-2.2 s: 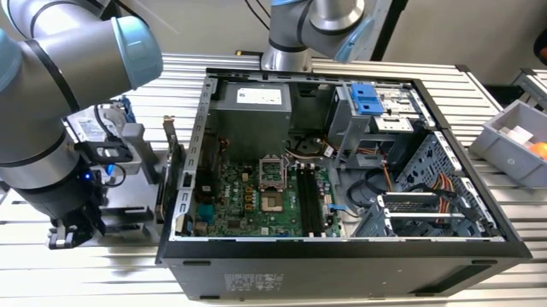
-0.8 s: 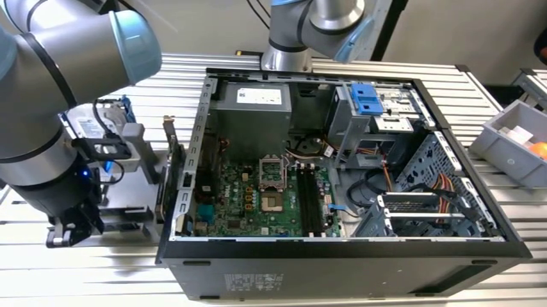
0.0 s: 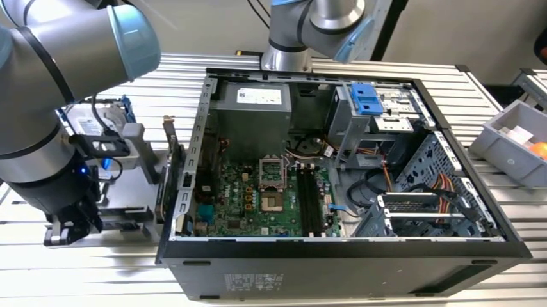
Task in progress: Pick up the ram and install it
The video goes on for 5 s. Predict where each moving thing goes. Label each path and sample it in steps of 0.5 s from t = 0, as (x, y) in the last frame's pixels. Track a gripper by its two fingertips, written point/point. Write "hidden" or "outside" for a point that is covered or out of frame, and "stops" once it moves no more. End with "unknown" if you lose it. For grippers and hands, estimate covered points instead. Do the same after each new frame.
RAM stick: (95, 226) (94, 224) (92, 223) (91, 221) (89, 219) (87, 218) (86, 216) (85, 215) stops
gripper: (94, 229)/(94, 229) (93, 228)/(93, 228) (92, 226)/(92, 226) (90, 225)/(90, 225) (89, 223)/(89, 223) (87, 222)/(87, 222) (86, 220)/(86, 220) (85, 219)/(85, 219) stops

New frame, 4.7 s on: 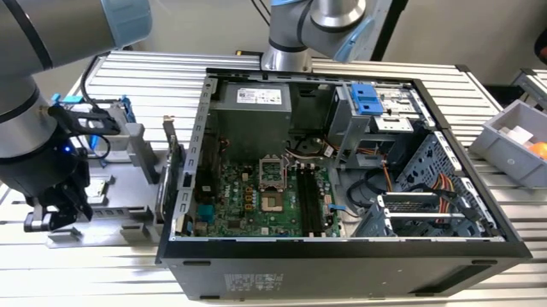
RAM stick: (82, 213) (81, 212) (79, 210) (76, 208) (74, 206) (72, 204) (70, 202) (68, 200) (65, 197) (62, 193) (59, 190)
gripper: (84, 217)/(84, 217) (83, 215)/(83, 215) (81, 213)/(81, 213) (79, 210)/(79, 210) (77, 209)/(77, 209) (75, 206)/(75, 206) (74, 204)/(74, 204) (71, 202)/(71, 202) (69, 199)/(69, 199) (66, 196)/(66, 196) (63, 193)/(63, 193)

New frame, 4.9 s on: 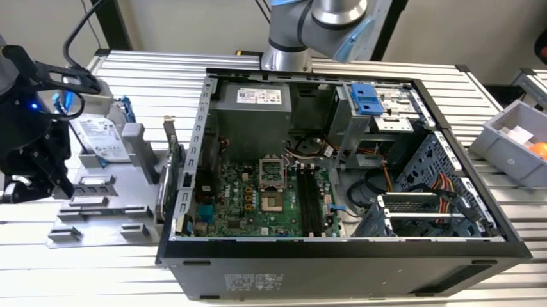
RAM stick: (59, 190) (57, 188) (55, 185) (52, 183) (50, 180) (48, 178) (47, 176) (45, 174) (43, 172) (41, 171) (39, 168)
gripper: (64, 193)/(64, 193) (61, 191)/(61, 191) (59, 188)/(59, 188) (57, 186)/(57, 186) (55, 184)/(55, 184) (53, 181)/(53, 181) (52, 180)/(52, 180) (51, 179)/(51, 179) (49, 177)/(49, 177) (47, 174)/(47, 174) (44, 171)/(44, 171)

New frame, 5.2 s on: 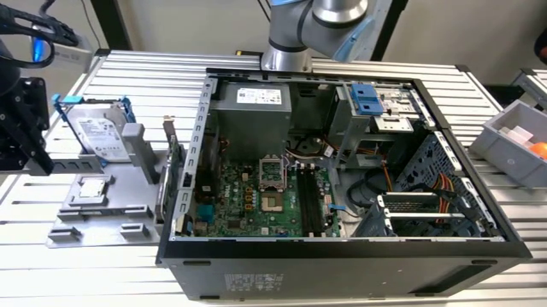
RAM stick: (38, 166) (36, 165) (34, 162) (32, 161) (43, 160) (54, 159) (65, 159) (77, 159) (89, 159) (106, 159) (118, 159)
gripper: (43, 169)/(43, 169) (41, 167)/(41, 167) (39, 165)/(39, 165) (39, 164)/(39, 164) (53, 165)/(53, 165) (65, 163)/(65, 163) (70, 162)/(70, 162) (83, 162)/(83, 162) (99, 162)/(99, 162) (113, 162)/(113, 162) (126, 163)/(126, 163)

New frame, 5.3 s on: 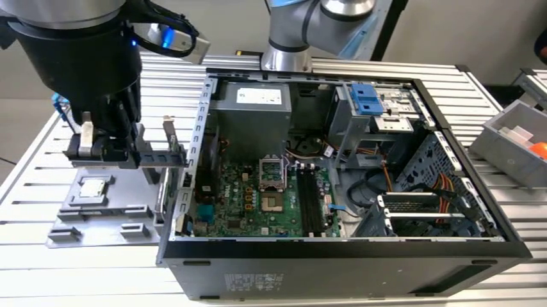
RAM stick: (125, 159) (135, 159) (147, 159) (155, 159) (163, 159) (170, 159) (179, 159) (188, 159) (196, 159) (203, 159) (211, 159)
gripper: (133, 163)/(133, 163) (146, 163)/(146, 163) (154, 163)/(154, 163) (162, 163)/(162, 163) (170, 163)/(170, 163) (177, 163)/(177, 163) (185, 163)/(185, 163) (193, 163)/(193, 163) (200, 163)/(200, 163) (208, 163)/(208, 163) (215, 163)/(215, 163)

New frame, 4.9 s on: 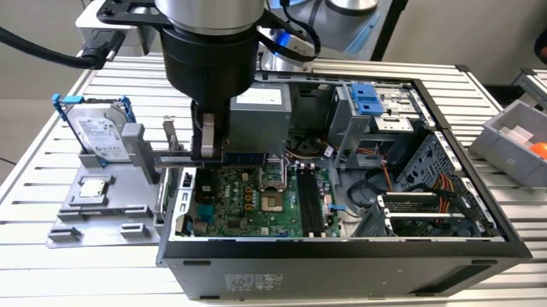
RAM stick: (209, 159) (217, 159) (225, 159) (232, 159) (239, 159) (246, 159) (253, 159) (259, 159) (265, 159) (272, 159) (278, 159)
gripper: (214, 163)/(214, 163) (221, 163)/(221, 163) (228, 163)/(228, 163) (235, 163)/(235, 163) (242, 163)/(242, 163) (248, 163)/(248, 163) (255, 163)/(255, 163) (261, 163)/(261, 163) (267, 163)/(267, 163) (273, 164)/(273, 164) (279, 164)/(279, 164)

